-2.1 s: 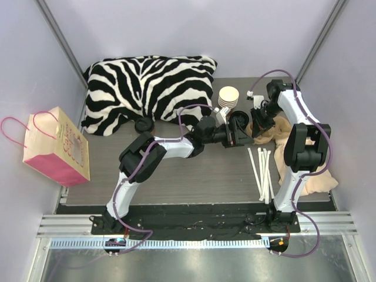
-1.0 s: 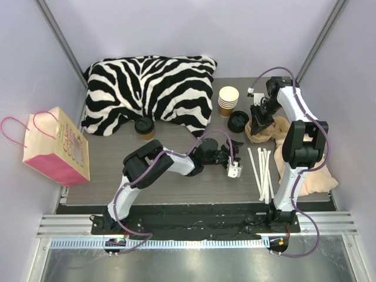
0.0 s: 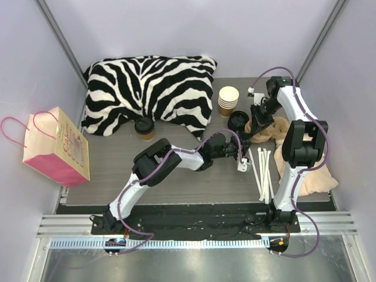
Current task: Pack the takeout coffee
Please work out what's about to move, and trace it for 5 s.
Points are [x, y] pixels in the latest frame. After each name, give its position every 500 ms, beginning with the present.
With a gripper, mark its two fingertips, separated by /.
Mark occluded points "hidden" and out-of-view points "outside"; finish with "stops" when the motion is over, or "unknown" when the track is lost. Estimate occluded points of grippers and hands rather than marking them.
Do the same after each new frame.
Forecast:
robot's left gripper: [254, 136]/[253, 144] [254, 139]/[252, 146] [255, 138]/[253, 144] [254, 137]/[252, 143] [253, 137]/[251, 143] [247, 145]/[245, 150] [246, 146]/[244, 153] [253, 142]/[251, 150] [257, 139]/[255, 147] [254, 141]/[252, 149] [253, 144]/[251, 152]

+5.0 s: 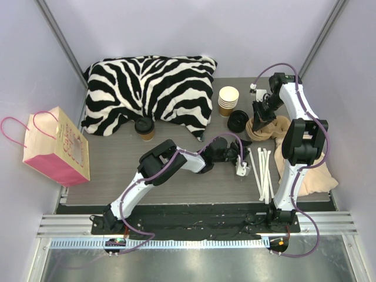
robot's left gripper: [252, 144]/[250, 152] [254, 142]/[252, 150] [257, 137]/[256, 146] [257, 133]/[256, 141] [256, 134]/[255, 143] [254, 137]/[252, 145] [255, 136]/[254, 144] [256, 135]/[255, 142] [255, 137]/[254, 144] [257, 137]/[255, 144] [254, 129]/[257, 147]
robot's right gripper: [254, 130]/[254, 130] [254, 130]/[254, 130] [254, 130]/[254, 130] [254, 130]/[254, 130] [254, 130]/[254, 130] [254, 130]/[254, 130] [255, 127]/[255, 127] [259, 124]/[259, 124] [261, 123]/[261, 123] [263, 119]/[264, 119] [265, 123]/[265, 123]

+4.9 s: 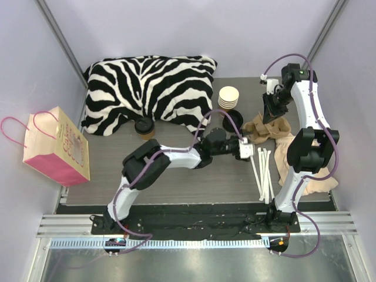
robot's left gripper: [254, 133]/[255, 150] [241, 117]/[253, 121] [241, 122]/[252, 114] [243, 125]/[254, 117] [245, 127]/[256, 118] [249, 125]/[260, 116] [250, 126]/[260, 117] [251, 129]/[259, 122] [252, 129]/[258, 123] [253, 127]/[258, 121] [255, 125]/[260, 119]
robot's right gripper: [265, 123]/[265, 123] [263, 124]/[263, 124] [261, 126]/[261, 126] [261, 127]/[261, 127] [260, 127]/[260, 127] [259, 128]/[259, 128] [259, 128]/[259, 128] [257, 127]/[258, 127] [267, 125]/[275, 123] [276, 131]/[283, 128] [278, 132]/[283, 129]

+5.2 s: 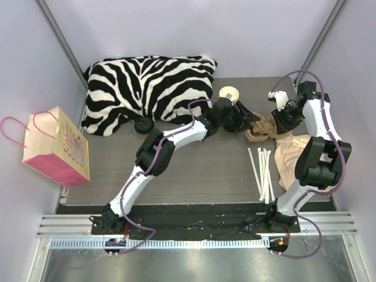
brown pulp cup carrier: [267, 127] [267, 128] [267, 128] [267, 127] [267, 127] [268, 127] [270, 121] [270, 117] [260, 120] [225, 145] [220, 147]
brown pulp cup carrier: [267, 129] [267, 130] [267, 130] [267, 129] [267, 129] [268, 128] [269, 123] [270, 119] [260, 121] [225, 146] [219, 149]
brown pulp cup carrier: [266, 131] [266, 131] [266, 131] [267, 131] [267, 130] [267, 130] [269, 125] [269, 121] [259, 123] [225, 148] [219, 151]
robot's left gripper: [255, 125]/[260, 119] [255, 125]/[260, 119] [255, 125]/[260, 119] [254, 125]/[259, 119] [252, 126]/[260, 117] [249, 130]/[258, 119] [249, 120]/[261, 111] [234, 109]/[247, 109] [216, 143]/[218, 163] [222, 155]/[220, 170] [221, 157]/[218, 168]
robot's right gripper: [278, 133]/[282, 130] [278, 132]/[282, 129] [273, 134]/[278, 131] [274, 133]/[275, 132] [274, 131]/[274, 131] [275, 130]/[275, 130] [278, 129]/[278, 129] [278, 123]/[278, 123] [266, 128]/[266, 128] [230, 153]/[230, 153] [227, 154]/[227, 154]

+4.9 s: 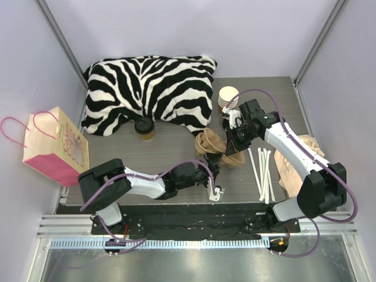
brown pulp cup carrier: [220, 147] [219, 147] [219, 148] [221, 147] [223, 145] [221, 142] [217, 139] [213, 136] [162, 157] [152, 163] [152, 164]
brown pulp cup carrier: [219, 149] [219, 149] [219, 150] [221, 149] [223, 147] [217, 148] [208, 150] [199, 153] stops
brown pulp cup carrier: [219, 150] [219, 151] [219, 151] [221, 150] [223, 148] [225, 151] [228, 154] [230, 157] stops
robot's left gripper: [222, 156]/[220, 168] [220, 156]/[218, 166] [222, 156]/[220, 165] [222, 158]/[222, 158] [222, 157]/[222, 157] [213, 169]/[213, 169] [216, 167]/[213, 174] [202, 164]/[201, 186] [134, 103]/[156, 116] [116, 118]/[139, 121] [126, 114]/[147, 117]
robot's right gripper: [227, 154]/[227, 154] [225, 154]/[225, 154] [224, 156]/[224, 156] [226, 155]/[226, 155] [227, 152]/[227, 152] [224, 149]/[224, 149] [224, 148]/[224, 148] [214, 145]/[214, 145] [168, 162]/[168, 162] [155, 172]/[163, 163] [196, 137]/[205, 130]

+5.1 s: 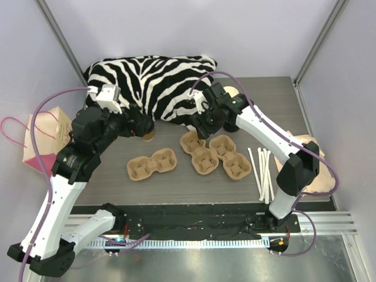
brown pulp cup carrier: [199, 153] [199, 153] [198, 153] [196, 153] [197, 153] [208, 148] [220, 147] [231, 149] [234, 156] stops
robot's left gripper: [129, 115]/[150, 117] [135, 116]/[155, 118] [137, 117]/[156, 120] [138, 117]/[157, 120] [139, 117]/[158, 119] [140, 117]/[159, 120] [149, 119]/[167, 123] [151, 122]/[169, 125] stops
robot's right gripper: [198, 138]/[206, 132] [203, 150]/[208, 145] [201, 152]/[206, 147] [199, 153]/[204, 148] [199, 154]/[204, 149] [208, 154]/[208, 154] [237, 144]/[237, 144] [242, 151]/[242, 151] [242, 156]/[245, 147] [247, 159]/[253, 154] [246, 166]/[249, 164]

